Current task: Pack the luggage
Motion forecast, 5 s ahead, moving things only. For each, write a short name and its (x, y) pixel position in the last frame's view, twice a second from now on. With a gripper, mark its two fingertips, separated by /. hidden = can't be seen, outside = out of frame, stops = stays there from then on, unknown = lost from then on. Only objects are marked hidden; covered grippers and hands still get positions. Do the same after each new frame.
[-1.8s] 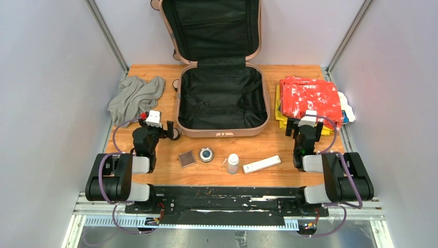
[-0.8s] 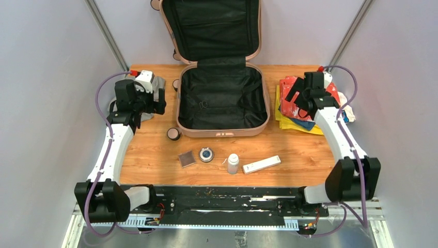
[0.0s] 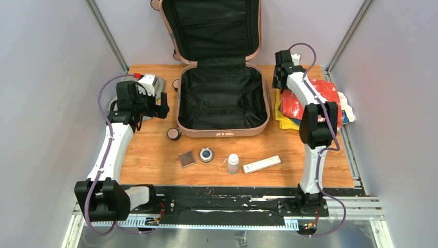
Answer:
robot's left gripper: (150, 105)/(169, 108) (152, 105)/(170, 109) (152, 105)/(170, 109) (151, 104)/(170, 109) (150, 106)/(169, 111) (150, 106)/(169, 113) (151, 109)/(170, 116) stops
robot's right gripper: (281, 88)/(298, 90) (280, 91)/(294, 92) (289, 90)/(292, 90) (297, 84)/(300, 85) (303, 79)/(306, 80) (303, 82)/(321, 92) (327, 98)/(341, 112) (329, 109)/(343, 123) (327, 110)/(341, 122) (323, 108)/(323, 108) (325, 98)/(339, 112)

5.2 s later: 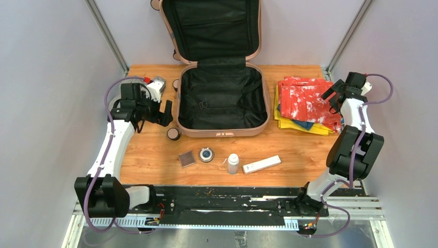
red and white patterned garment: (309, 101) (309, 101) (305, 100) (302, 99) (302, 99) (302, 99) (302, 97) (301, 91) (300, 85) (274, 75) (237, 75)
folded dark blue cloth: (302, 109) (302, 109) (298, 107) (295, 105) (295, 105) (295, 105) (295, 105) (295, 105) (296, 104) (295, 103) (296, 100)
robot's left gripper: (155, 112)/(173, 118) (157, 111)/(174, 117) (157, 108)/(174, 115) (156, 106)/(174, 113) (158, 106)/(174, 113) (158, 107)/(175, 113) (158, 107)/(175, 113) (156, 107)/(173, 114) (155, 107)/(172, 114) (148, 106)/(166, 112) (144, 105)/(163, 110)
robot's right gripper: (326, 100)/(341, 113) (322, 106)/(336, 118) (315, 105)/(328, 117) (313, 100)/(326, 114) (320, 103)/(333, 115) (317, 102)/(326, 112) (322, 101)/(323, 102) (321, 97)/(323, 98) (315, 71)/(317, 72) (287, 54)/(289, 55) (238, 53)/(240, 53)

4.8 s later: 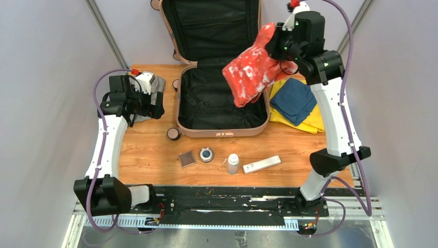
red and white patterned garment: (255, 70) (216, 81) (207, 90) (221, 96) (213, 99) (213, 102) stops
robot's right gripper: (267, 47)/(269, 47) (210, 67)/(212, 67) (219, 67)/(220, 67) (240, 86)/(241, 87) (227, 93)/(228, 94) (231, 97)/(240, 107) (234, 90)/(243, 94) (231, 110)/(236, 112) (225, 99)/(240, 104) (258, 79)/(277, 85) (289, 93)/(304, 104)

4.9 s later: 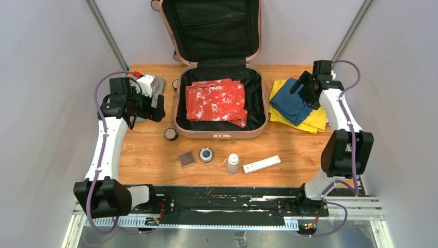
folded dark blue cloth: (293, 101) (294, 101) (295, 101) (296, 101) (297, 103) (288, 100) (256, 92) (230, 95) (219, 100) (211, 103) (210, 103)
robot's left gripper: (146, 108)/(165, 114) (147, 108)/(165, 114) (147, 109)/(165, 114) (147, 109)/(165, 114) (147, 108)/(165, 114) (146, 108)/(164, 114) (142, 111)/(161, 116) (150, 116)/(167, 119) (157, 116)/(174, 119) stops
robot's right gripper: (292, 93)/(308, 105) (275, 84)/(290, 90) (275, 92)/(287, 95) (279, 96)/(285, 97) (284, 94)/(286, 95) (278, 87)/(280, 88) (245, 81)/(247, 82) (216, 91)/(217, 92) (204, 95)/(205, 95) (196, 100)/(198, 101) (188, 99)/(196, 102)

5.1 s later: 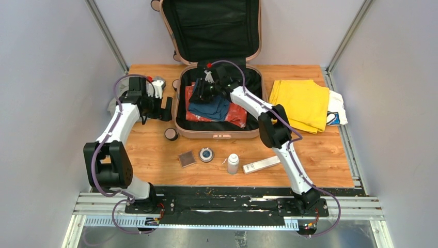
robot's right gripper: (190, 101)/(194, 103) (193, 107)/(196, 108) (196, 89)/(210, 92) (267, 85)/(285, 92) (303, 99)/(319, 111) (315, 114)/(325, 130) (316, 114)/(326, 130) (315, 114)/(324, 130) (315, 119)/(318, 127) (313, 116)/(316, 123) (312, 119)/(320, 134)

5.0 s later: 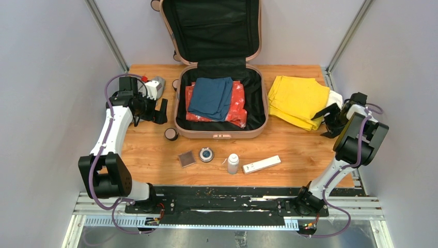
folded yellow cloth: (298, 102) (298, 102) (298, 100) (296, 90) (294, 79) (271, 71) (233, 62) (201, 64) (189, 85) (199, 96) (207, 100)
robot's right gripper: (313, 120)/(321, 134) (309, 115)/(316, 129) (308, 117)/(309, 121) (309, 105)/(310, 108) (308, 72)/(309, 75) (280, 40)/(283, 43) (231, 33)/(233, 35) (201, 34)/(202, 36) (191, 78)/(192, 80) (212, 94)/(214, 94) (232, 111)/(238, 112)

